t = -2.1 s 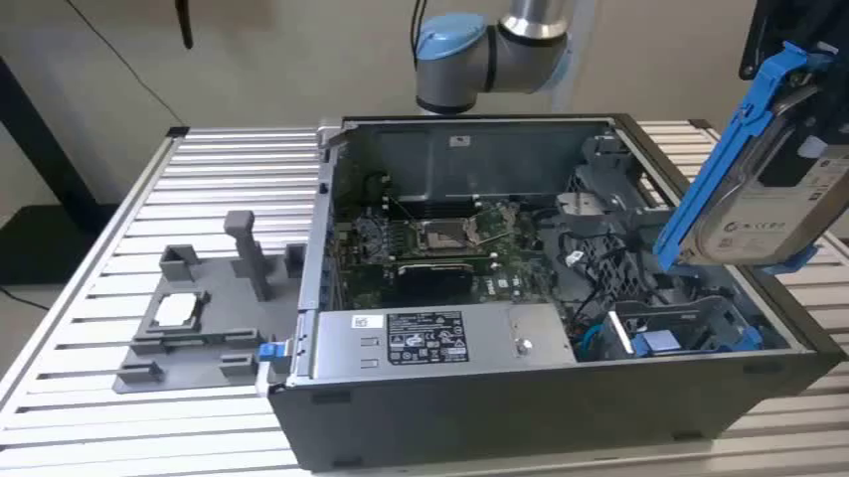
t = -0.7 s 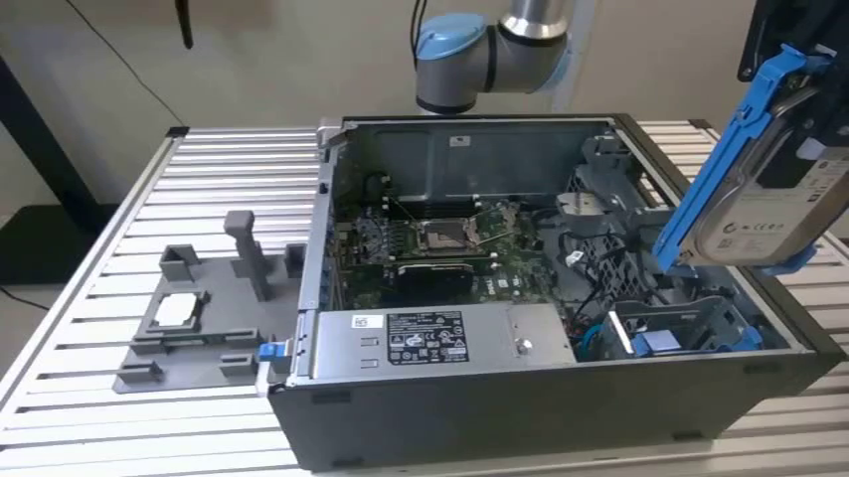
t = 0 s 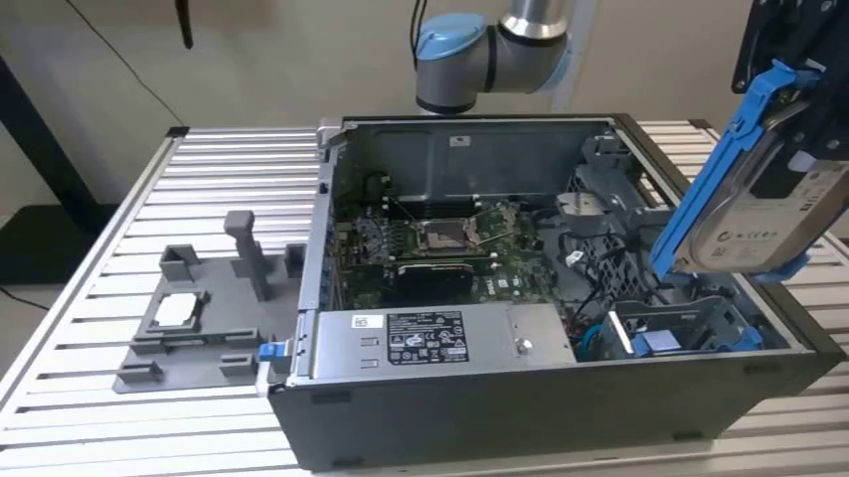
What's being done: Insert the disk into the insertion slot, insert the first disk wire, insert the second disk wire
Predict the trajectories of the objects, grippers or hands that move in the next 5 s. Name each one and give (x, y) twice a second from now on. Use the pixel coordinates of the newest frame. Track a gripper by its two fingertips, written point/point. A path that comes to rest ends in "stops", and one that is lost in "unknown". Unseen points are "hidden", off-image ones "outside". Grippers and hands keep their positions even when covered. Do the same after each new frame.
hard disk in blue caddy: (776, 182) (771, 188) (766, 195) (760, 203) (754, 212) (748, 220) (741, 227) (735, 234) (730, 240) (726, 246) (721, 251)
gripper: (743, 172)/(764, 193) (739, 178)/(760, 199) (736, 183)/(756, 204) (730, 191)/(750, 212) (724, 201)/(743, 222) (719, 208)/(738, 229) (712, 213)/(731, 234) (706, 221)/(725, 241) (705, 224)/(723, 245) (699, 232)/(717, 253) (695, 238)/(713, 259)

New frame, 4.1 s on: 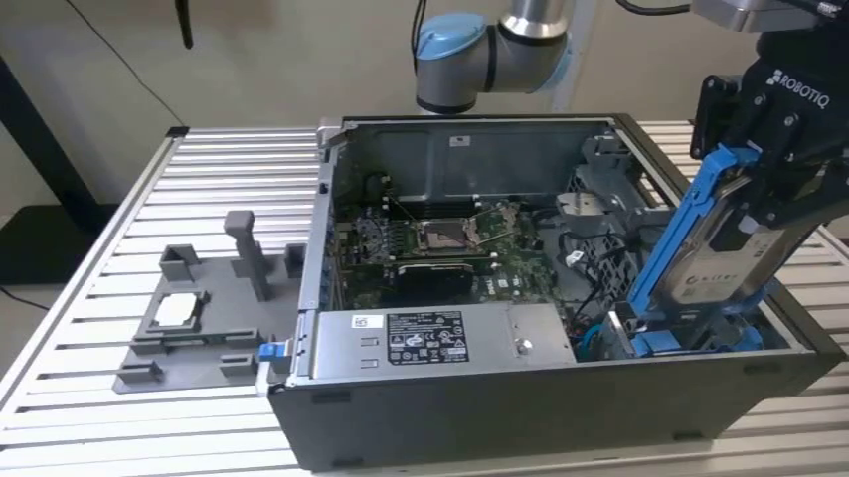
hard disk in blue caddy: (730, 241) (725, 247) (720, 252) (715, 258) (710, 264) (705, 270) (700, 277) (695, 284) (692, 289) (692, 290) (687, 301)
gripper: (704, 226)/(722, 246) (698, 234)/(716, 254) (695, 239)/(712, 260) (691, 242)/(707, 263) (686, 246)/(701, 266) (681, 253)/(696, 273) (676, 261)/(690, 281) (671, 268)/(685, 288) stops

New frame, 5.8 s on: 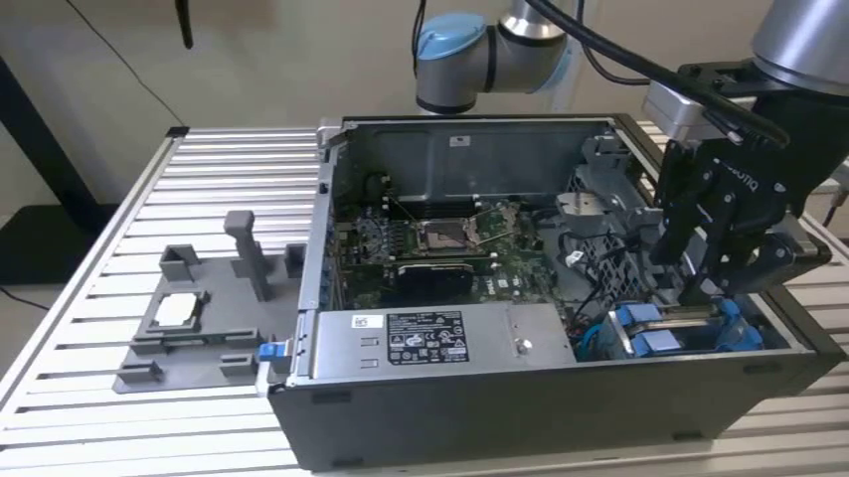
gripper: (662, 263)/(689, 301) (668, 254)/(696, 293) (679, 235)/(709, 274) (692, 230)/(724, 268) (704, 222)/(736, 259) (705, 213)/(737, 247) (703, 215)/(735, 248) (701, 217)/(733, 249) (697, 214)/(728, 245) (694, 210)/(725, 240) (698, 216)/(713, 231)

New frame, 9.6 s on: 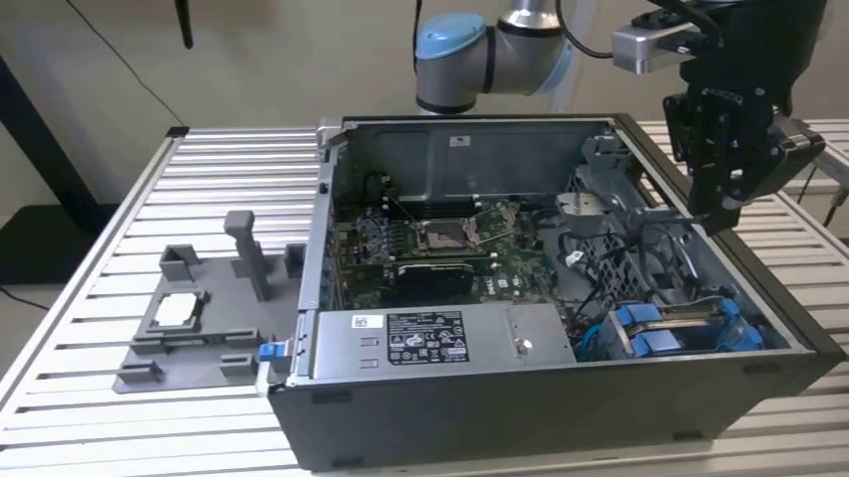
gripper: (701, 214)/(720, 228) (707, 219)/(715, 225) (708, 221)/(716, 227) (713, 231)/(721, 237) (718, 242)/(726, 248) (723, 253)/(731, 260) (725, 263)/(733, 271) (718, 261)/(725, 268) (711, 257)/(719, 265) (702, 260)/(709, 268) (701, 260)/(707, 268)

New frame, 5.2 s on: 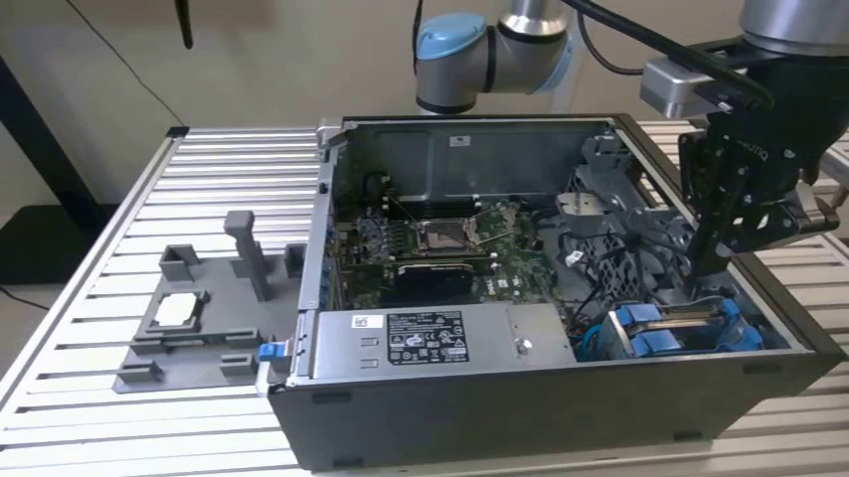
gripper: (700, 261)/(707, 268) (700, 261)/(707, 269) (700, 261)/(707, 269) (702, 264)/(708, 272) (703, 269)/(710, 277) (703, 274)/(710, 282) (704, 279)/(711, 287) stops

